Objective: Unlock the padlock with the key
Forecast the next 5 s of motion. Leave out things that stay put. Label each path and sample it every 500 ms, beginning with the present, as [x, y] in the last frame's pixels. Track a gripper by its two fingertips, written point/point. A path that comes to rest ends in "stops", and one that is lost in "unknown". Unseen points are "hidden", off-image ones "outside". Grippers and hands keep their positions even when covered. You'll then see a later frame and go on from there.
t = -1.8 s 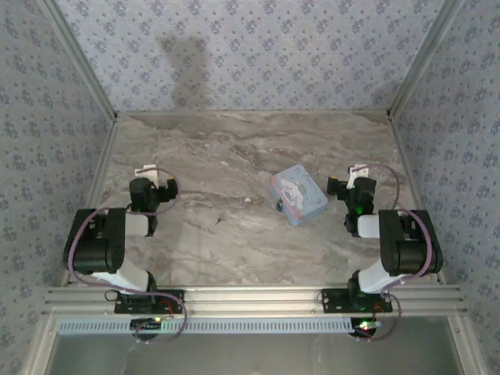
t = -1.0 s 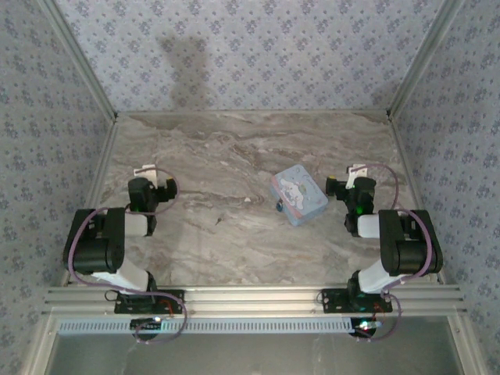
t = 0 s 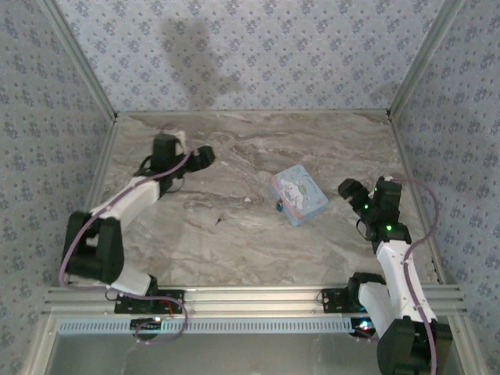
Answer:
light blue cartoon tin box: [298, 195] [298, 195] [298, 195] [283, 194] [265, 190] [257, 188] stops
small blue padlock: [279, 205] [279, 205] [279, 205] [274, 210] [263, 210] [257, 208] hidden hidden hidden hidden hidden
robot's left gripper: [193, 160]/[211, 153] [260, 166]/[277, 165] [277, 175]/[292, 175] [262, 190]/[277, 190] [232, 194]/[249, 191] [225, 188]/[242, 185] [188, 211]/[206, 205] [179, 231]/[196, 221] [178, 235]/[193, 225] stops
robot's right gripper: [345, 185]/[361, 201] [322, 207]/[337, 221] [311, 202]/[325, 215] [303, 185]/[314, 194] [271, 173]/[282, 179] [278, 175]/[291, 182] [257, 193]/[269, 192] [223, 216]/[233, 212] [216, 215]/[225, 211] [217, 221]/[225, 216] [220, 217]/[222, 216]

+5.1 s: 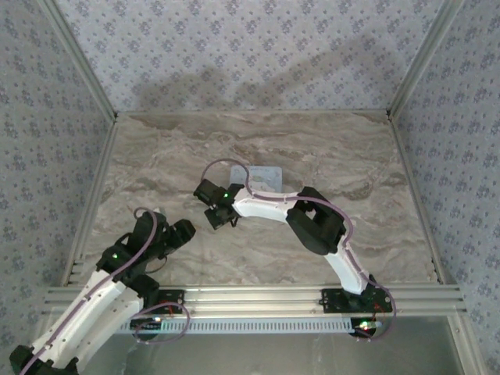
robot's left gripper: [177, 239]/[191, 228] [176, 240]/[190, 228] [180, 234]/[194, 223] [211, 196]/[220, 191] [253, 177]/[261, 179] [270, 179]/[274, 181] [270, 178]/[273, 180] [269, 182]/[272, 184] [267, 184]/[269, 185] [264, 184]/[269, 187] [268, 186]/[272, 188]
robot's right gripper: [220, 217]/[221, 217] [222, 213]/[223, 213] [218, 204]/[219, 204] [248, 189]/[249, 189] [268, 188]/[269, 188] [268, 184]/[268, 184] [270, 181]/[270, 182] stops

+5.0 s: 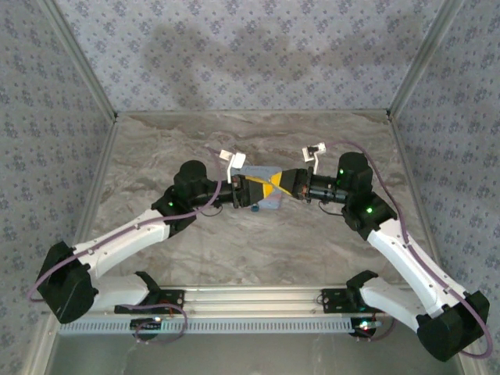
small metal key: [270, 181] [269, 185] [269, 190] [272, 191] [274, 202] [273, 205] [272, 206] [275, 200] [272, 194] [271, 186] [272, 182]
robot's left gripper: [268, 185]/[272, 188] [270, 187]/[270, 187] [267, 192]/[267, 192] [268, 192]/[268, 192] [271, 205]/[271, 205] [271, 207]/[271, 207] [270, 209]/[270, 210] [256, 190]/[261, 193] [255, 187]/[262, 187] [264, 177]/[268, 178] [270, 181]/[271, 181]
robot's right gripper: [272, 180]/[272, 180] [272, 181]/[272, 181] [273, 187]/[273, 187] [281, 190]/[284, 192] [277, 196]/[281, 196] [273, 202]/[275, 201] [275, 205]/[275, 205] [280, 199]/[280, 199] [276, 186]/[277, 186] [274, 181]/[274, 181] [275, 177]/[276, 177]

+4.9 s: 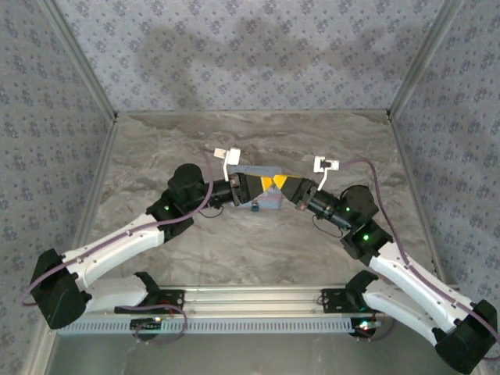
small metal key: [272, 182] [272, 181] [272, 181] [273, 182] [276, 190] [276, 194] [276, 194] [275, 194] [275, 195] [289, 173] hidden
robot's left gripper: [269, 180]/[271, 181] [270, 179]/[271, 180] [269, 178]/[271, 179] [270, 179]/[270, 180] [273, 187]/[273, 187] [274, 189]/[274, 189] [273, 189]/[274, 189] [273, 190]/[273, 190] [270, 188]/[274, 190] [237, 203]/[258, 205] [236, 210]/[259, 215]
robot's right gripper: [276, 177]/[276, 177] [275, 177]/[275, 177] [274, 180]/[275, 180] [275, 182]/[277, 182] [285, 183]/[288, 183] [275, 191]/[277, 190] [275, 193]/[276, 193] [275, 195]/[275, 195] [276, 194]/[276, 194] [292, 169]/[292, 169] [290, 154]/[290, 154]

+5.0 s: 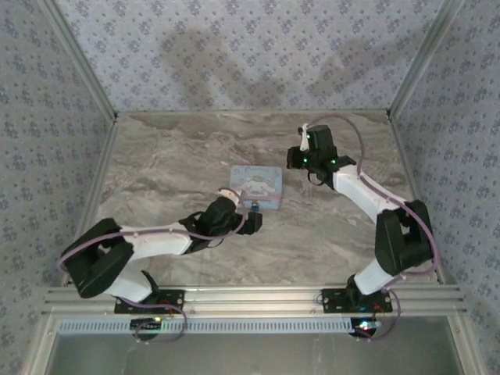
light blue cartoon tin box: [256, 187] [256, 187] [260, 184] [262, 182] [264, 182] [266, 182] [269, 183] [271, 185] [273, 181] stops
small blue padlock: [255, 207] [255, 207] [259, 205] [261, 203] [263, 201] [265, 201] [267, 201] [269, 201] [270, 189] [271, 187] [273, 185]
small metal key: hidden hidden hidden hidden hidden hidden hidden hidden [298, 198] [292, 208] [284, 204]
robot's left gripper: [235, 211]/[259, 215] [245, 208]/[269, 215] [256, 206]/[275, 213] [261, 202]/[274, 207] [265, 203]/[277, 206] [269, 204]/[276, 205] [270, 206]/[272, 206] [270, 209]/[271, 209] [271, 197]/[272, 197] [272, 196]/[274, 195] [274, 194]/[275, 193]
robot's right gripper: [290, 154]/[290, 154] [284, 148]/[285, 148] [281, 155]/[281, 155] [280, 158]/[280, 158] [279, 158]/[279, 158] [278, 158]/[279, 158] [280, 159]/[280, 159] [293, 155]/[293, 155] [301, 196]/[301, 196] [296, 209]/[296, 209] [288, 206]/[288, 206]

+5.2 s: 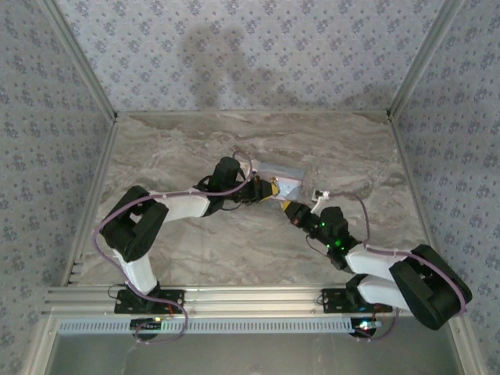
small blue padlock: [274, 184] [275, 182] [273, 187] [274, 191] [275, 195] [277, 198] [277, 197] stops
robot's left gripper: [275, 192]/[276, 191] [275, 191]/[276, 190] [273, 195]/[274, 194] [274, 205]/[275, 204] [275, 206]/[276, 205] [277, 204]/[277, 203] [277, 203]/[278, 202] [278, 202]/[279, 201] stops
robot's right gripper: [285, 204]/[285, 204] [283, 199]/[284, 199] [284, 203]/[284, 203] [284, 214]/[284, 214] [284, 216]/[285, 216] [287, 211]/[287, 212] [286, 211]/[286, 211] [286, 209]/[286, 209] [287, 207]/[287, 208] [285, 205]/[285, 206] [289, 203]/[289, 203]

